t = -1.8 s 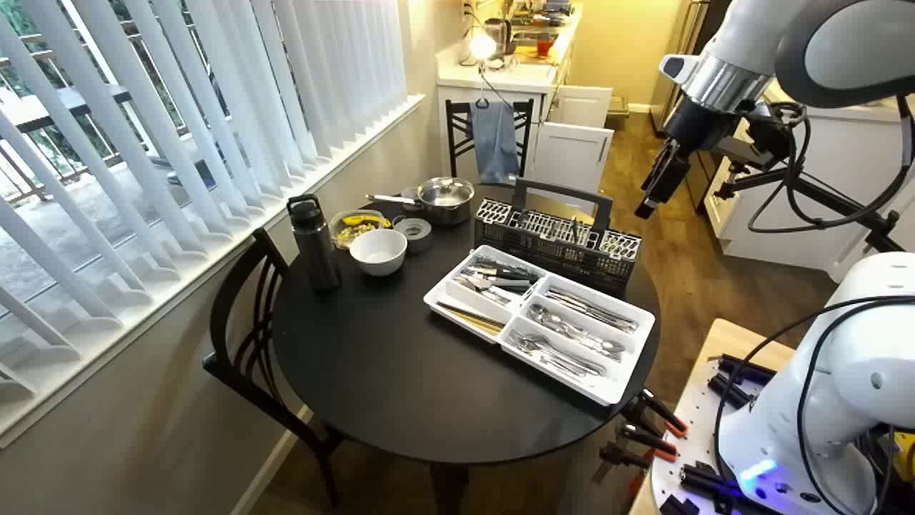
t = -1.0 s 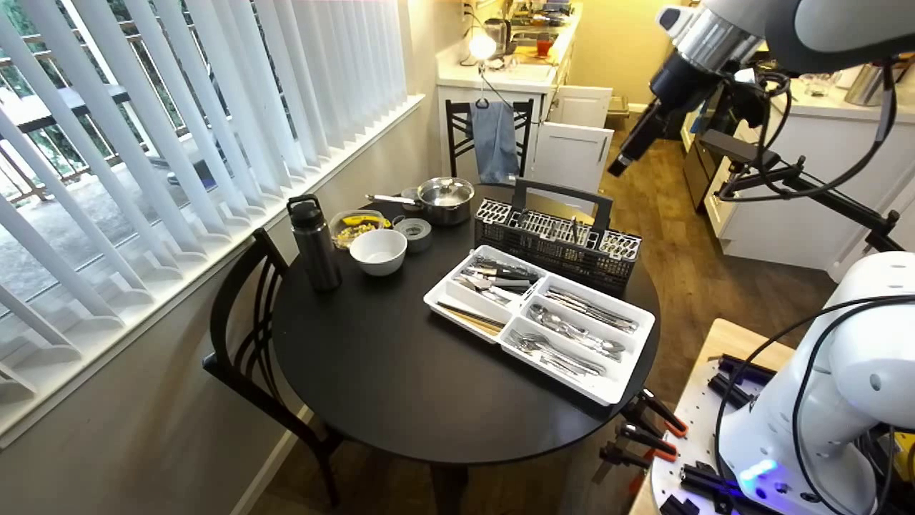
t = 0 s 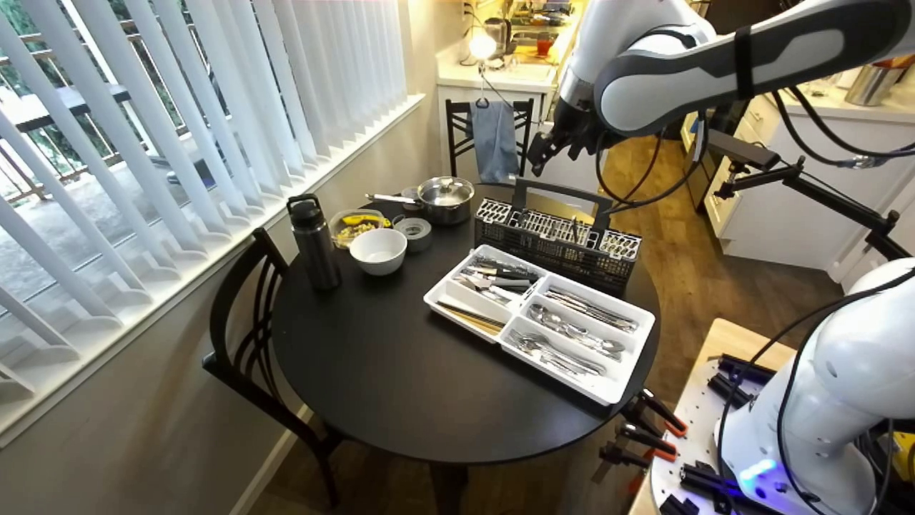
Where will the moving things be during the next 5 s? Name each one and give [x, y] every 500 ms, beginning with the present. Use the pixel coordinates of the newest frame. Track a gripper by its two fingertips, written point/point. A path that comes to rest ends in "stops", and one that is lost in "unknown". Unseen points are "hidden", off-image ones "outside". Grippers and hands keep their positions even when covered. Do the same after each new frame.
silver spoon: [522, 227] [522, 227] [522, 227] [522, 227] [522, 227] [522, 227] [522, 227] [522, 227] [522, 225] [523, 203] [537, 218]
gripper: [571, 158]/[538, 172] [568, 160]/[534, 173] [544, 193]/[505, 195] [545, 196]/[510, 188] [537, 220]/[509, 205] [530, 215]/[505, 196] [532, 219]/[511, 205] [525, 217]/[516, 211] [520, 208]/[519, 207] [516, 178]/[514, 176] [524, 179]/[522, 178]

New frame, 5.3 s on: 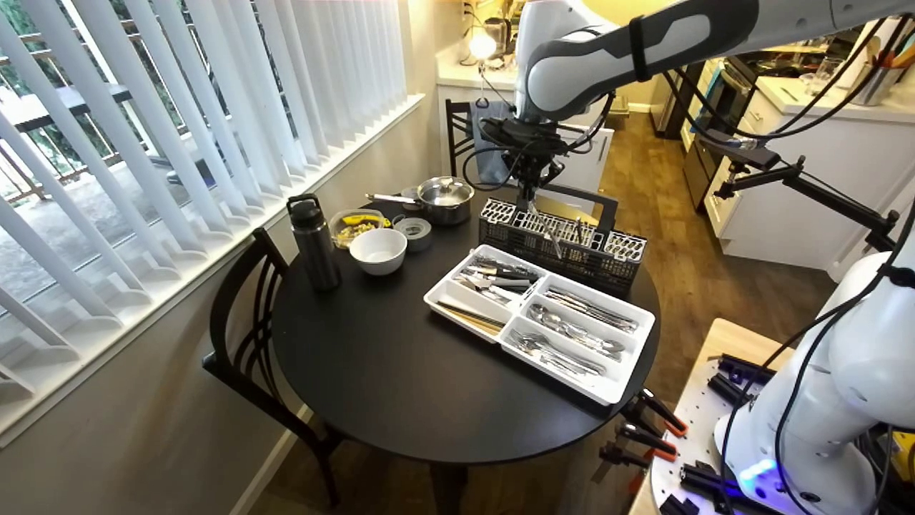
silver spoon: [546, 232] [547, 259] [573, 280] [570, 291] [568, 302] [565, 311] [563, 319] stops
gripper: [530, 198]/[528, 197] [527, 233]/[525, 232] [550, 258]/[548, 258] [560, 265]/[559, 265] [543, 276]/[541, 276] [537, 285]/[536, 285] [545, 297]/[540, 297] [552, 294]/[530, 293] [538, 256]/[504, 249] [541, 214]/[508, 198] [540, 216]/[508, 201]

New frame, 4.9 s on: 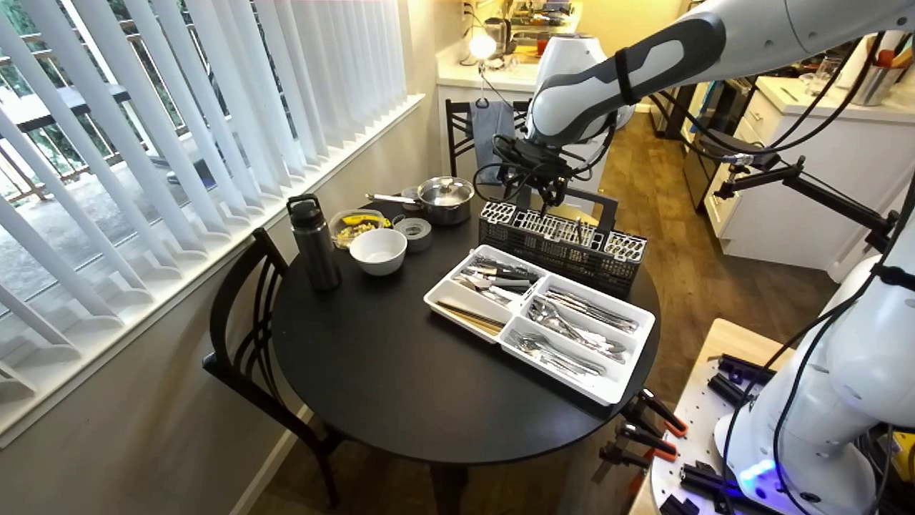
gripper: [541, 216]/[508, 200] [538, 218]/[511, 197] [550, 226]/[524, 206] [585, 211]/[555, 193] [605, 216]/[572, 202] [609, 226]/[574, 215] [597, 229]/[564, 217] [592, 226]/[563, 215] [600, 225]/[570, 216] [601, 229]/[571, 220] [599, 234]/[576, 226]

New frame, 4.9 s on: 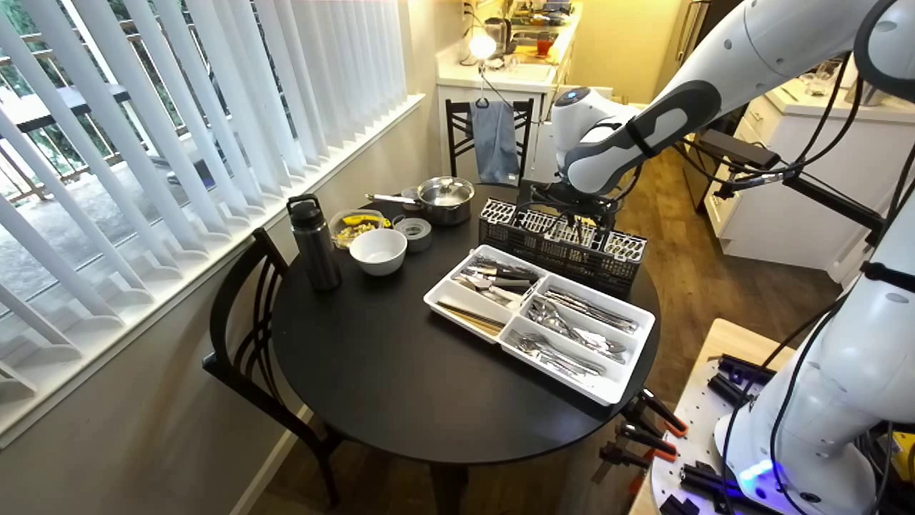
silver table knife: [579, 249] [580, 246] [581, 243] [582, 240] [589, 227] [597, 215] [600, 213] [595, 240] [596, 262] [604, 267] [604, 267]
gripper: [601, 234]/[573, 224] [593, 234]/[580, 229] [584, 232]/[581, 231] [586, 213]/[583, 211] [582, 204]/[579, 202] [588, 183]/[585, 181] [613, 181]/[609, 180] [593, 215]/[589, 213] [589, 238]/[586, 238] [598, 252]/[596, 251] [594, 249]/[592, 248]

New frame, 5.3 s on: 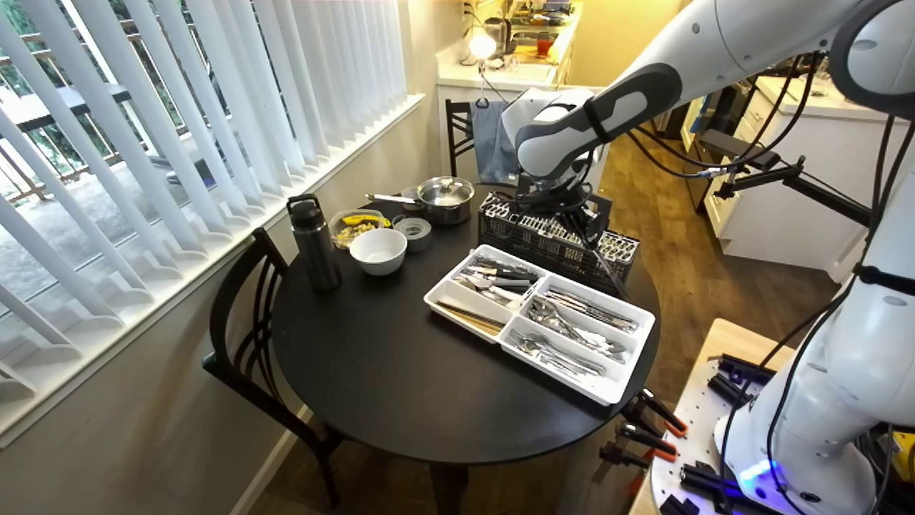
silver table knife: [605, 267] [611, 281] [610, 291] [598, 304] [588, 328] stops
gripper: [595, 247]/[592, 246] [595, 255]/[592, 255] [597, 270]/[595, 270] [598, 274]/[588, 273] [593, 270]/[573, 266] [580, 265]/[555, 258] [575, 269]/[555, 256] [585, 275]/[563, 262] [582, 288]/[562, 273] [572, 319]/[559, 298] [575, 327]/[560, 303]

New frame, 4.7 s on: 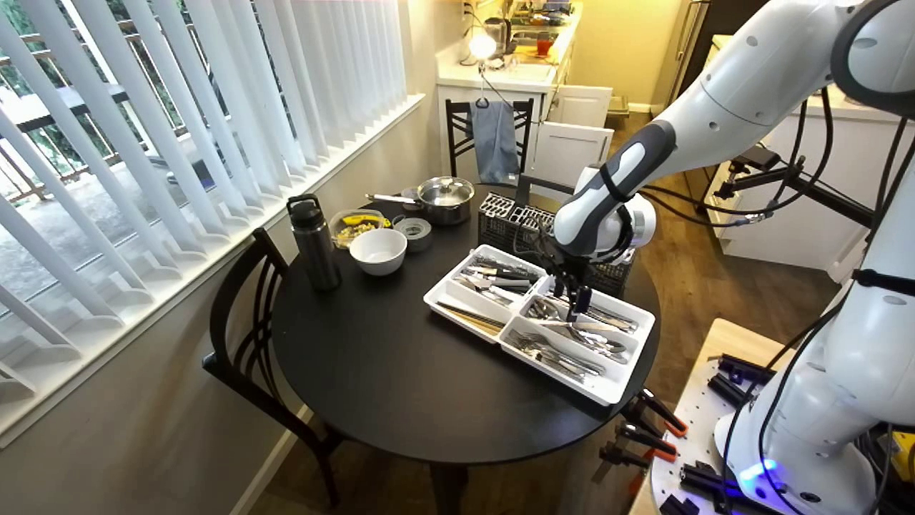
silver table knife: [588, 328] [588, 328] [588, 328] [588, 328] [585, 328] [582, 326] [575, 316] [570, 302] [568, 288] [576, 279] [595, 276]
gripper: [571, 321]/[558, 298] [580, 330]/[562, 306] [583, 333]/[563, 309] [583, 339]/[565, 318] [579, 336]/[570, 326] [578, 332]/[574, 327] [578, 327]/[576, 323] [577, 303]/[577, 302] [578, 289]/[578, 289] [586, 276]/[586, 275] [601, 268]/[601, 267]

